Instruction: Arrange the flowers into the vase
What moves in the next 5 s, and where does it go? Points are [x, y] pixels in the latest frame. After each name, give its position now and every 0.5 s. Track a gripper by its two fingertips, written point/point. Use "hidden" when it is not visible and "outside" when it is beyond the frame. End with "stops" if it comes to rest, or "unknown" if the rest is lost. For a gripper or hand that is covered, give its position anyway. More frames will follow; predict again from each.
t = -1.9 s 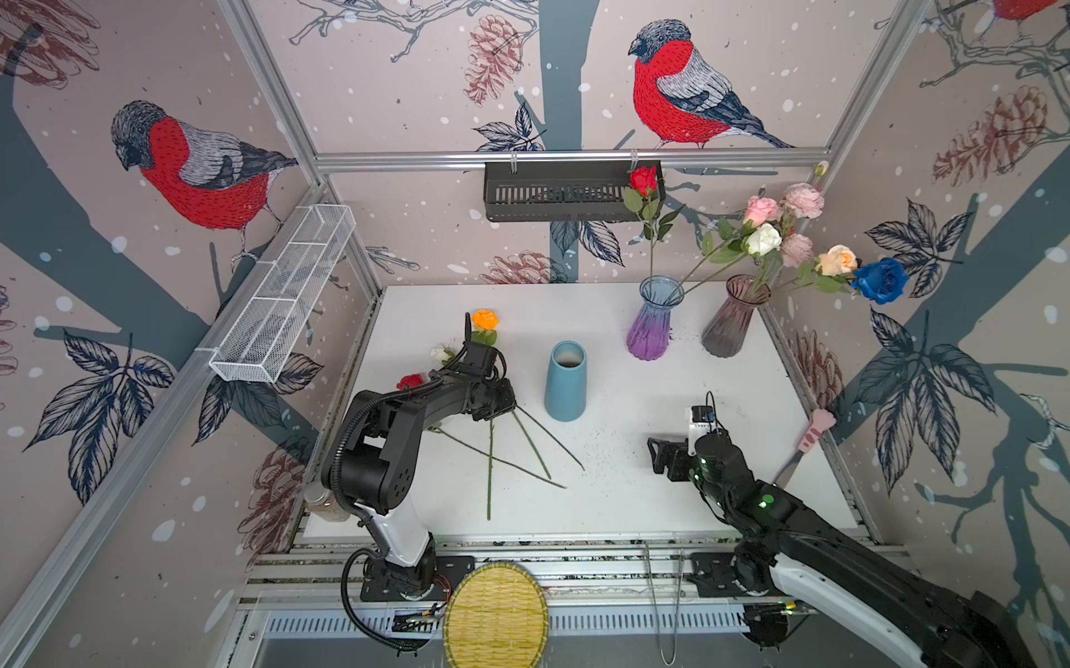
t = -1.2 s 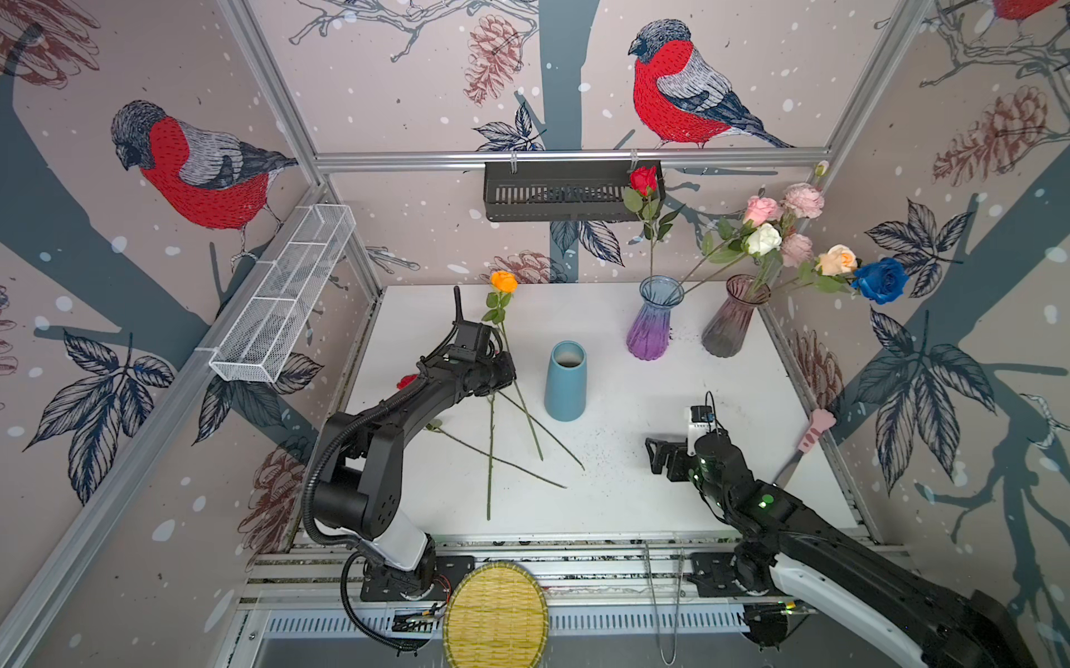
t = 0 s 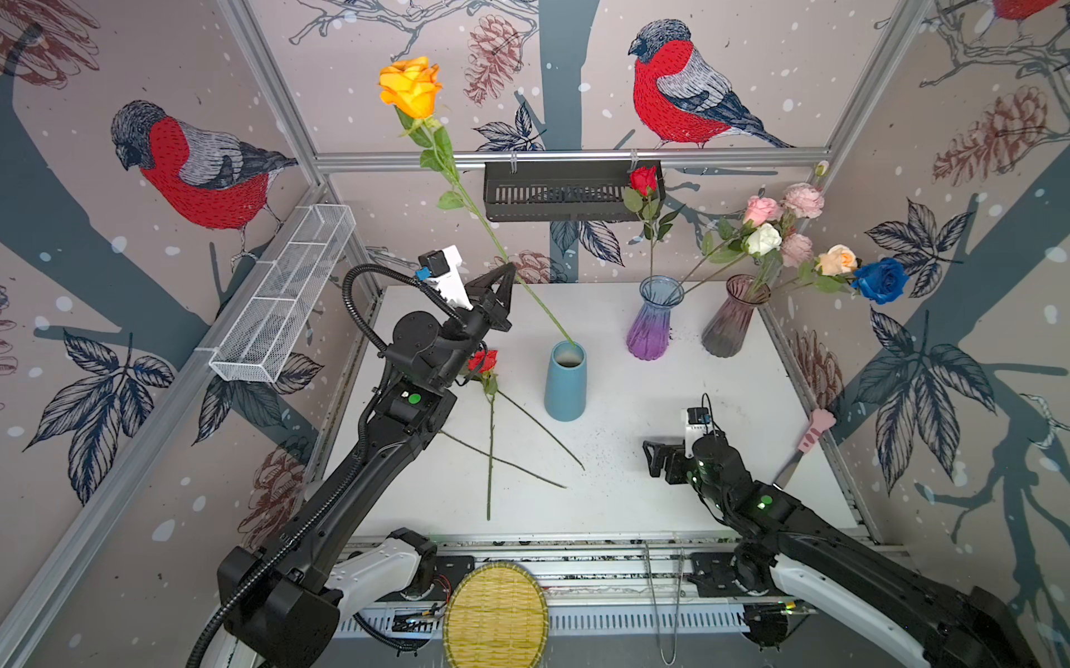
yellow rose: [463, 190] [568, 225] [565, 261] [562, 297] stops
orange-red rose: [490, 424] [490, 424] [490, 424] [490, 424] [490, 424] [490, 424] [490, 424] [492, 422] [496, 415] [501, 385] [498, 316]
robot's left gripper: [510, 265]/[512, 265] [563, 295]/[565, 296] [563, 310]/[565, 311] [531, 340]/[572, 360] [484, 368]/[526, 376] [478, 399]/[510, 395] [473, 418]/[496, 414] [485, 411]/[499, 409] [491, 403]/[494, 403] [501, 368]/[503, 368] [495, 308]/[497, 309]
robot's right gripper: [645, 444]/[683, 443] [644, 444]/[683, 443] [644, 445]/[682, 443] [644, 445]/[682, 443] [642, 445]/[680, 443] [638, 449]/[676, 445] [629, 457]/[667, 447] [620, 463]/[658, 449] stops

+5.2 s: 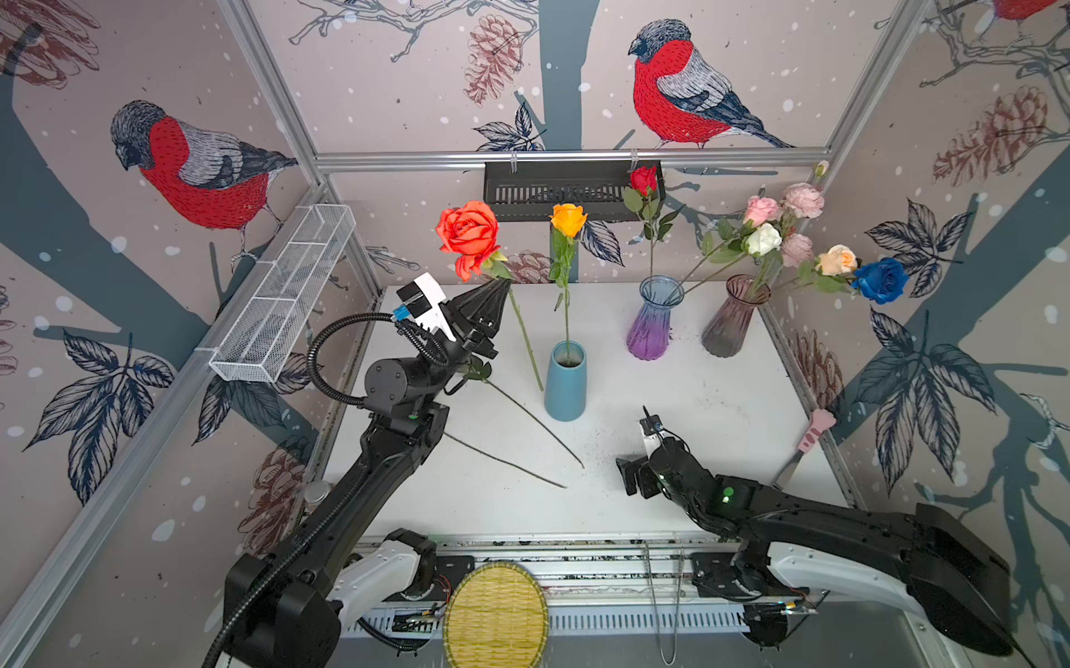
orange-red rose: [498, 286] [571, 312] [602, 317] [605, 317] [598, 319] [613, 312] [628, 320] [619, 323] [605, 329] stops
robot's left gripper: [506, 278]/[508, 279] [597, 305]/[598, 308] [606, 308]/[607, 311] [610, 304]/[611, 307] [597, 312]/[599, 315] [559, 290]/[593, 322] [513, 349]/[549, 382] [474, 375]/[512, 390] [450, 397]/[488, 410] [465, 398]/[508, 402] [459, 420]/[490, 406]
robot's right gripper: [618, 462]/[656, 445] [618, 461]/[656, 445] [617, 461]/[656, 445] [617, 461]/[656, 445] [617, 461]/[656, 445] [617, 462]/[656, 445] [617, 462]/[655, 445] [644, 365]/[680, 367] [622, 343]/[649, 347] [615, 398]/[646, 396] [630, 446]/[666, 442]

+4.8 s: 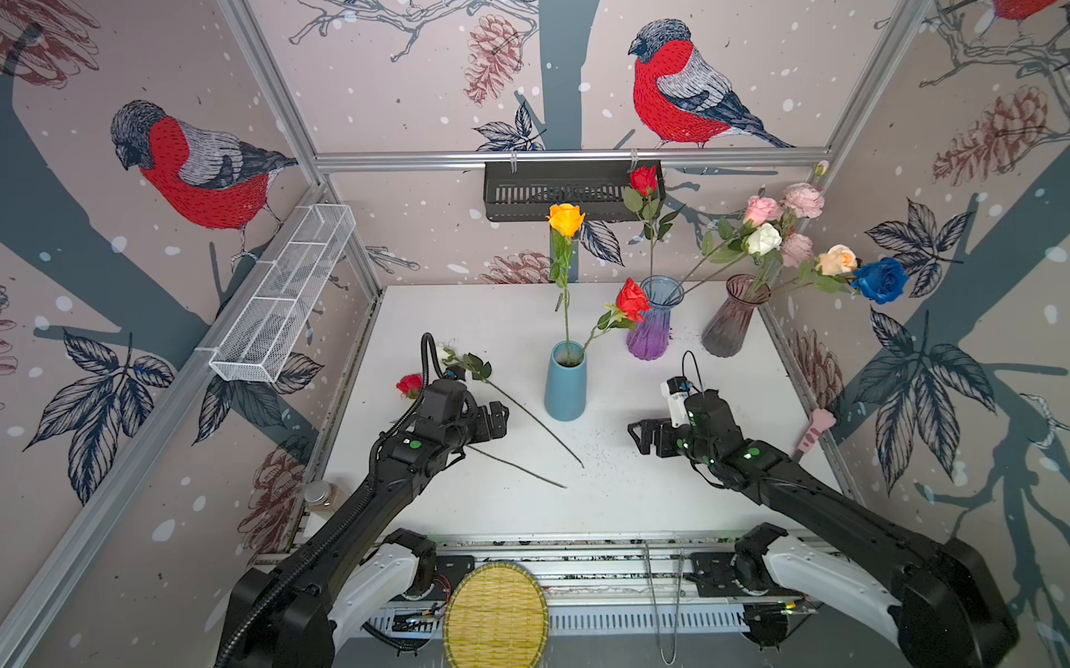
red rose: [466, 439] [466, 439] [466, 439] [466, 439] [460, 426] [436, 359] [411, 292] [452, 265] [475, 261] [505, 274] [543, 293]
robot's left gripper: [469, 418]/[507, 412] [442, 424]/[459, 406] [441, 441]/[451, 427] [441, 440]/[452, 426] [442, 435]/[445, 431] [434, 391]/[435, 389] [411, 297]/[412, 296] [457, 270]/[459, 270] [472, 270]/[474, 270] [504, 276]/[506, 276] [536, 304]/[538, 304]
robot's right gripper: [629, 428]/[664, 425] [626, 453]/[662, 448] stops

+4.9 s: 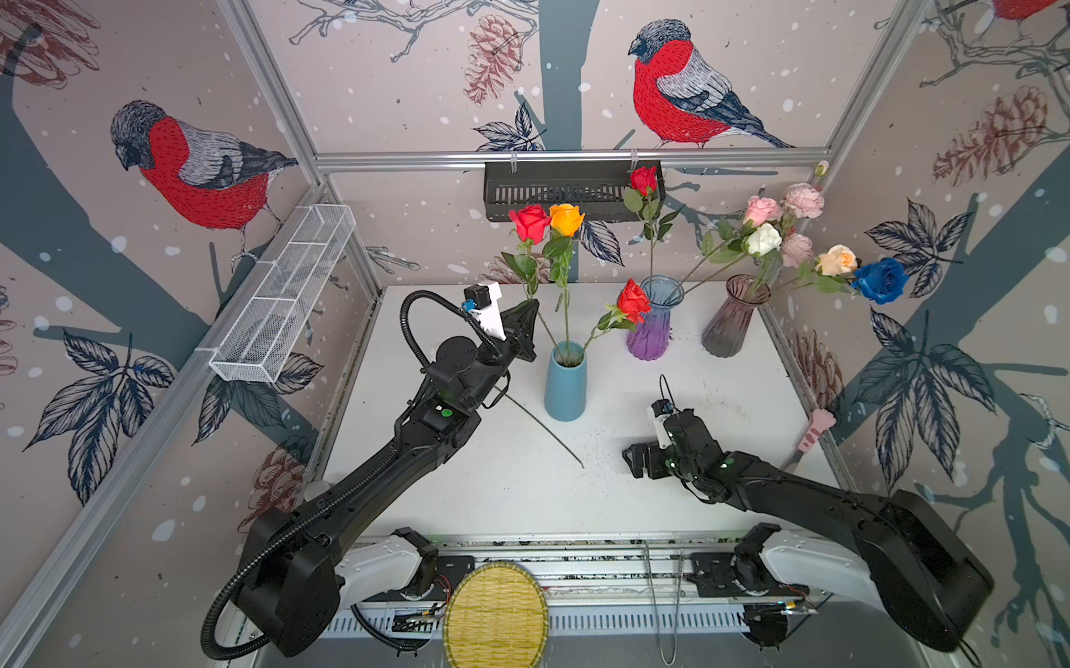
red rose: [540, 291] [565, 306] [604, 312] [625, 312] [627, 314] [625, 311] [624, 311] [610, 311] [586, 311] [606, 317] [620, 347]
robot's left gripper: [535, 301]/[537, 302] [525, 313]/[537, 315] [480, 329]/[503, 327] [480, 332]/[502, 328] [476, 337]/[498, 333] [461, 351]/[483, 347] [444, 355]/[468, 350] [441, 357]/[465, 353] stops
robot's right gripper: [624, 454]/[659, 448] [623, 454]/[659, 448] [622, 454]/[658, 447] [622, 454]/[658, 447] [620, 401]/[652, 394] [657, 293]/[683, 297] [637, 278]/[649, 284] [610, 293]/[613, 286] [560, 304]/[574, 296] [613, 303]/[633, 284] [616, 338]/[641, 321]

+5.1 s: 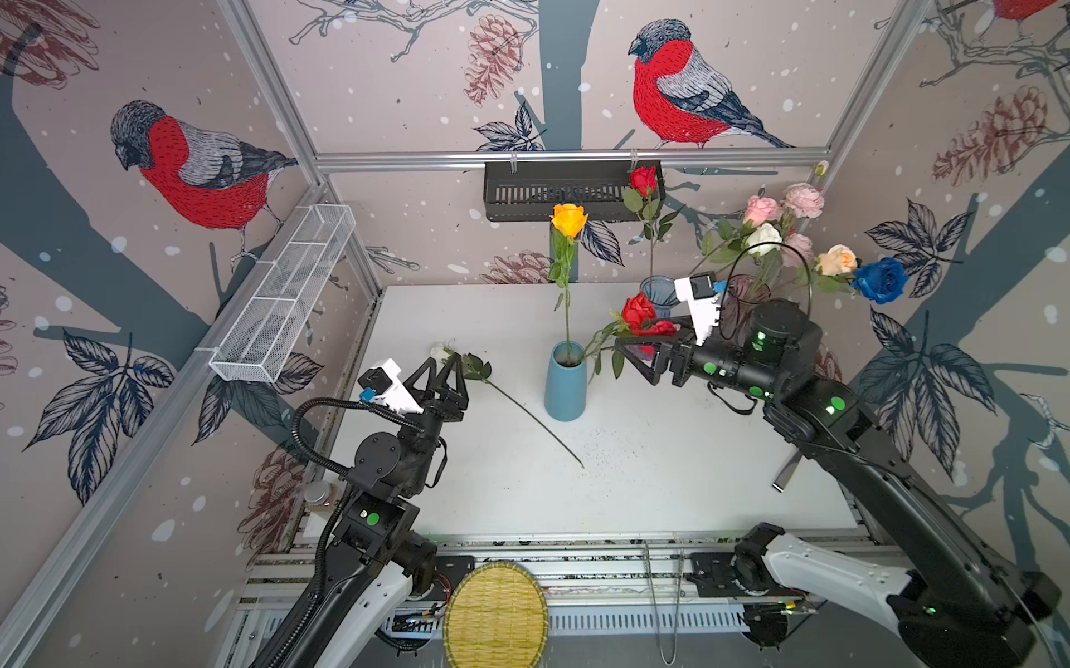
red rose: [622, 351] [577, 371] [590, 376] stops
white rose: [502, 396] [502, 396] [502, 396] [502, 396] [502, 396] [501, 396] [486, 394] [454, 319] [456, 263] [478, 242] [497, 250]
robot's left gripper: [434, 358]/[458, 355] [442, 356]/[467, 349] [474, 382]/[492, 372] [496, 366]/[509, 359] [486, 390]/[498, 384] [488, 394]/[498, 388] [482, 391]/[483, 390] [459, 324]/[460, 323] [485, 265]/[487, 265] [505, 269]/[507, 270] [526, 276]/[528, 277]
robot's right gripper: [618, 341]/[643, 323] [690, 292]/[732, 284] [665, 402]/[697, 413] [655, 426]/[686, 434] stops

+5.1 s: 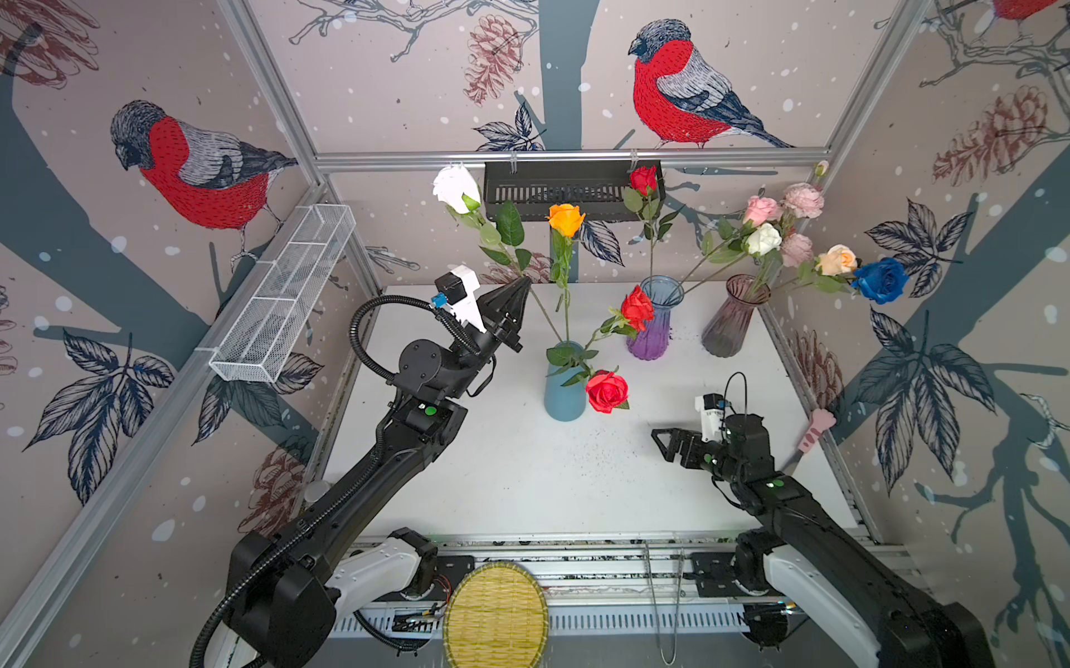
white rose: [503, 252] [508, 256] [515, 267] [523, 288] [523, 305] [522, 322] [522, 332] stops
robot's left gripper: [527, 278]/[529, 279] [528, 276]/[530, 277] [533, 284]/[534, 285] [535, 300]/[543, 303] [501, 353]/[533, 370] [485, 371]/[519, 384] [465, 387]/[507, 401] [459, 402]/[501, 417] stops
robot's right gripper: [653, 433]/[683, 437] [653, 433]/[683, 437] [653, 433]/[683, 437] [653, 433]/[683, 437] [653, 434]/[683, 438] [646, 437]/[676, 439] [592, 427]/[623, 409] [566, 398]/[598, 371] [552, 374]/[585, 350] [546, 371]/[578, 347] [545, 369]/[572, 347]

